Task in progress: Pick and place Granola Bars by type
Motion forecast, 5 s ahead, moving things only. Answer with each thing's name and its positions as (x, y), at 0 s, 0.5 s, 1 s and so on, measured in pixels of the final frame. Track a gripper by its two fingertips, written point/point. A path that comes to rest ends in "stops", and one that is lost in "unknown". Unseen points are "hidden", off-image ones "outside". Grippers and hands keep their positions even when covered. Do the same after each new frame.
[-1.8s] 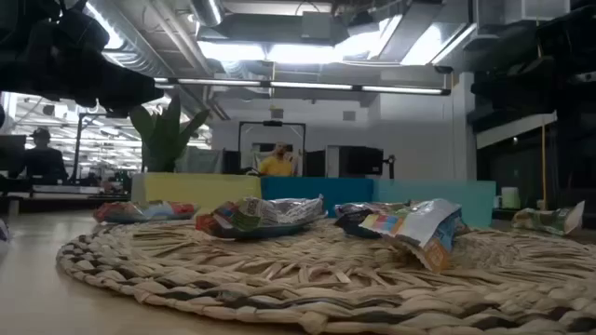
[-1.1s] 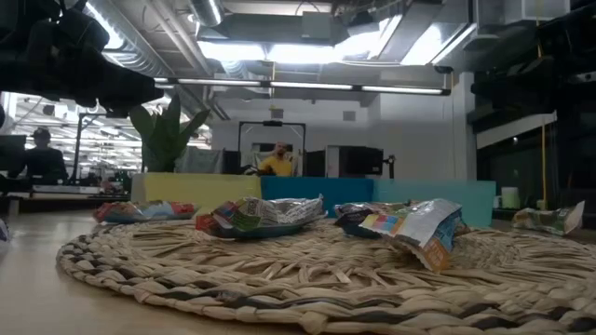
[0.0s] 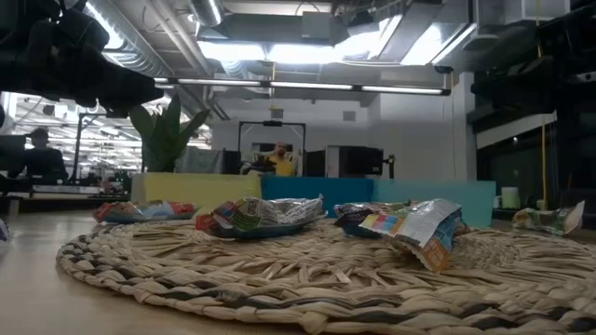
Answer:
robot's left gripper: (163, 93)/(154, 85) (163, 93)/(154, 85) (165, 88)/(156, 79) (169, 61)/(165, 45) outside outside (196, 89)/(198, 80) (183, 137)/(186, 131) (168, 177)/(170, 174) (162, 203)/(165, 208) (160, 217)/(163, 221)
robot's right gripper: (474, 91)/(472, 91) (474, 91)/(472, 91) (473, 91)/(472, 91) (476, 36)/(475, 37) outside outside outside outside stops

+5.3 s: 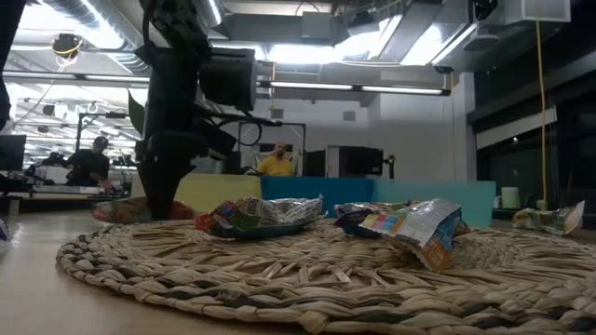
red and light blue granola bar: (143, 210) (153, 179) (199, 94) (217, 51) (225, 21) (231, 37) (235, 87) (230, 127) (223, 165) hidden hidden
robot's left gripper: (155, 219)/(157, 220) (167, 188)/(168, 187) (232, 92)/(233, 89) (238, 21)/(238, 17) (247, 13)/(248, 10) (249, 37)/(250, 35) (245, 92)/(247, 92) (243, 141)/(244, 141) (232, 177)/(233, 177) (221, 190)/(223, 189) (219, 190)/(224, 189)
robot's right gripper: outside outside outside outside outside outside/(426, 1) (427, 0)/(426, 2) (432, 5)/(431, 7) stops

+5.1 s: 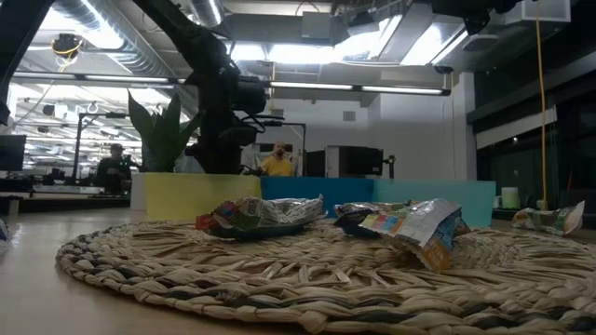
blue and white granola bar: (3, 232) (3, 232) (3, 232) (3, 232) (3, 232) (3, 232) (3, 230) (4, 225) (19, 191) (55, 115) (121, 63)
robot's left gripper: (220, 189)/(226, 187) (249, 154)/(254, 151) (265, 94)/(271, 89) (261, 13)/outside outside outside outside outside outside outside (115, 45)/(116, 43)

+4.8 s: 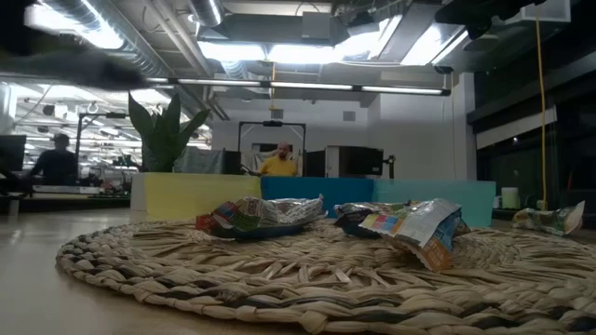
blue and white granola bar: (76, 69) (187, 55) (247, 56) (274, 67) (300, 79) (306, 110) (308, 147) (311, 178) hidden hidden hidden
robot's left gripper: (25, 52)/(26, 50) (186, 51)/(187, 50) (258, 28)/(259, 27) (296, 40)/(297, 39) (304, 78)/(305, 77) (305, 121)/(305, 120) (304, 158)/(304, 157) (301, 186)/(302, 186) (300, 197)/(301, 196) (298, 198)/(300, 197) (303, 174)/(305, 172)
robot's right gripper: (436, 18)/(435, 20) (435, 14)/(434, 15) (431, 4)/(430, 5) outside outside outside outside outside outside outside (425, 2)/(425, 4)

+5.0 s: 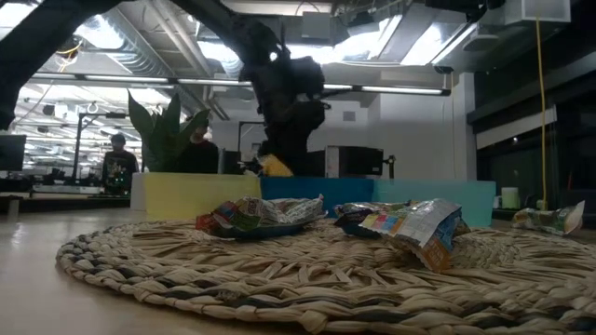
robot's left gripper: (303, 174)/(305, 172) (315, 105)/(318, 102) (321, 43)/(324, 37) outside outside outside outside outside outside outside (57, 31)/(59, 26)

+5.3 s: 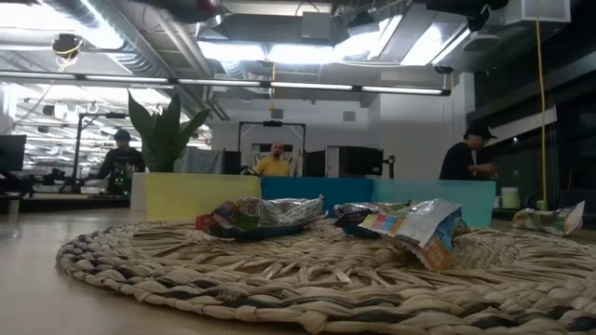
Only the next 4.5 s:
red granola bar: (186, 8) (235, 6) (237, 30) (240, 73) (242, 117) (241, 157) (233, 173) hidden hidden hidden
robot's left gripper: outside (227, 7)/(229, 4) (252, 41)/(254, 39) (260, 75)/(261, 74) (255, 119)/(256, 118) (250, 163)/(252, 163) (240, 183)/(241, 183) (236, 195)/(238, 195) (237, 188)/(241, 187) (260, 121)/(263, 117)
robot's right gripper: (426, 4)/(425, 6) (426, 4)/(425, 6) (425, 3)/(425, 4) (426, 4)/(425, 5) (426, 4)/(425, 5) (426, 7)/(426, 8) (429, 15)/(428, 16) stops

